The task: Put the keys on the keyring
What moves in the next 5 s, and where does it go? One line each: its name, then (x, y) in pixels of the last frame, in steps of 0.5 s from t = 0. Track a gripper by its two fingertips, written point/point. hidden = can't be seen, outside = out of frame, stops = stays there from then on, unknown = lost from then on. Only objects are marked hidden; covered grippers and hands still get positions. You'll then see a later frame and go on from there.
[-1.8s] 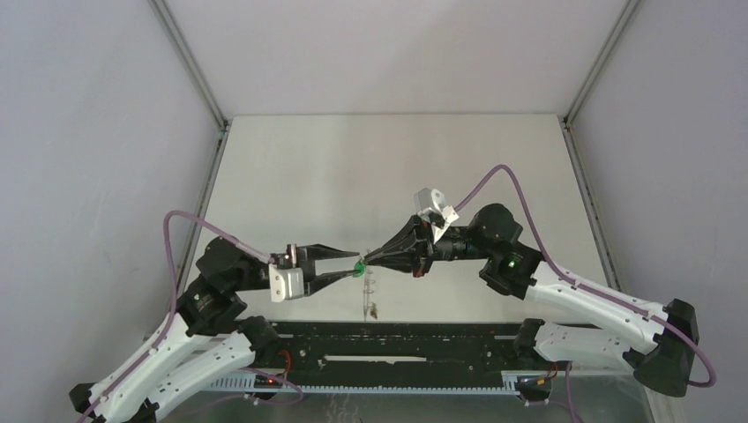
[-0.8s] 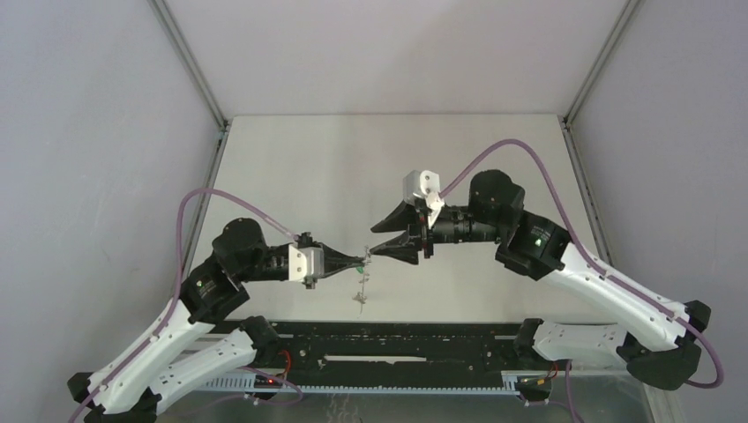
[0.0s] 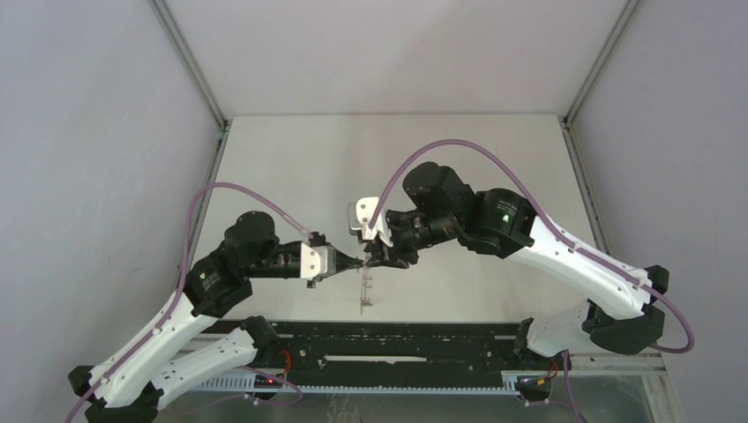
key with yellow tag: (368, 303) (377, 311) (381, 307) (383, 306) (359, 314) (364, 319) (388, 293) (365, 313) (381, 298) (375, 304) (358, 329)
robot's left gripper: (363, 264)/(363, 264) (363, 264)/(363, 264) (362, 254)/(362, 268) (362, 240)/(363, 258) (361, 250)/(362, 259) (362, 260)/(362, 264) (361, 268)/(361, 269) (358, 238)/(361, 271) (365, 251)/(366, 266) (367, 265)/(367, 268) (367, 265)/(367, 274)
robot's right gripper: (367, 264)/(365, 252) (364, 262)/(364, 262) (373, 258)/(373, 258) (378, 252)/(378, 252) (371, 252)/(371, 252) (371, 253)/(371, 253) (371, 255)/(371, 255) (371, 258)/(371, 258) (371, 259)/(371, 259) (371, 264)/(371, 264) (368, 271)/(368, 271)

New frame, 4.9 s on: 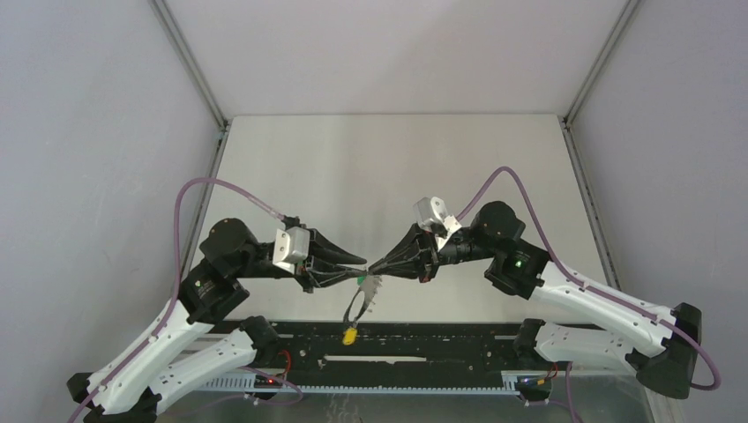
grey metal keyring plate: (363, 297) (382, 292) (373, 294) (364, 296) (368, 292) (374, 292) (365, 297) (366, 294) (372, 288) (384, 273) (373, 272)
key with green tag: (361, 279) (363, 282) (362, 281) (360, 281) (357, 280) (360, 280) (361, 279) (364, 275) (368, 270) (373, 254) (371, 247)
key with yellow tag: (349, 334) (396, 305) (379, 312) (363, 319) (380, 312) (389, 307) (366, 320) (363, 319) (373, 307) (399, 292) (386, 292)
robot's right gripper: (369, 270)/(369, 270) (368, 274)/(368, 274) (367, 272)/(367, 272) (365, 273)/(365, 273) (371, 269)/(370, 258) (370, 269)/(368, 254) (370, 273)/(369, 264) (368, 272)/(367, 267) (369, 263)/(369, 263) (375, 255)/(375, 255) (368, 254)/(368, 254)

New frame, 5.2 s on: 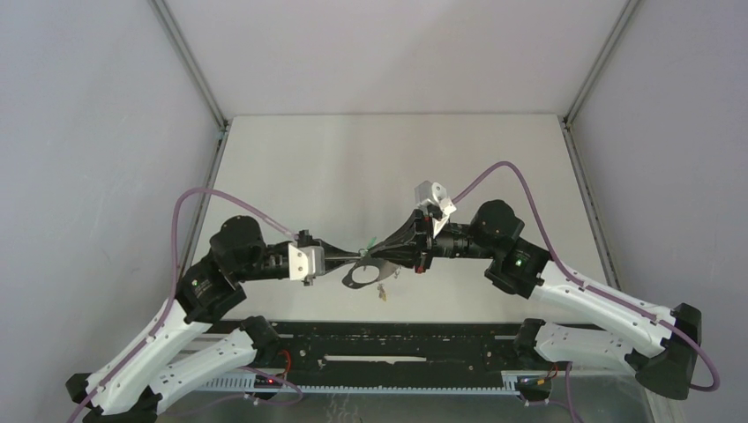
grey metal keyring plate: (369, 271) (365, 283) (364, 280) (369, 284) (358, 268) (355, 222) (355, 230) (381, 226) stops
key with green tag: (370, 244) (359, 260) (357, 275) (360, 266) hidden (353, 220) (350, 218) (375, 215) (379, 211) (382, 207) (383, 206)
key with yellow tag: (382, 292) (357, 322) (370, 296) (383, 300) (349, 314) hidden hidden (367, 262) (371, 262) (376, 263) (378, 263)
robot's left gripper: (361, 257)/(361, 258) (360, 249)/(361, 265) (361, 244)/(363, 263) (362, 261)/(362, 261) (362, 237)/(362, 237) (353, 202)/(353, 202) (346, 196)/(352, 202) (302, 169)/(337, 189) (252, 157)/(288, 163) (272, 178)/(304, 185) (285, 189)/(314, 197)
robot's right gripper: (368, 252)/(368, 252) (367, 251)/(367, 251) (361, 258)/(361, 258) (364, 262)/(364, 262) (368, 266)/(376, 230) (348, 262)/(369, 231) (362, 234)/(362, 234) (385, 232)/(385, 232) (362, 225)/(362, 225) (384, 223)/(401, 225) (408, 212)/(432, 212)

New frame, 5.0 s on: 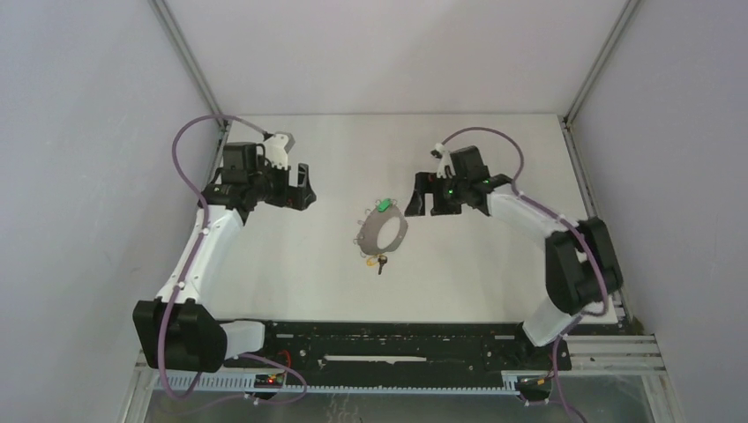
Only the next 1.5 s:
robot's left gripper: (285, 189)/(314, 196) (287, 200)/(315, 209) (255, 182)/(287, 183) (253, 210)/(285, 209)
robot's right gripper: (408, 213)/(431, 212) (495, 207)/(526, 213) (507, 205)/(538, 214) (503, 206)/(533, 213)

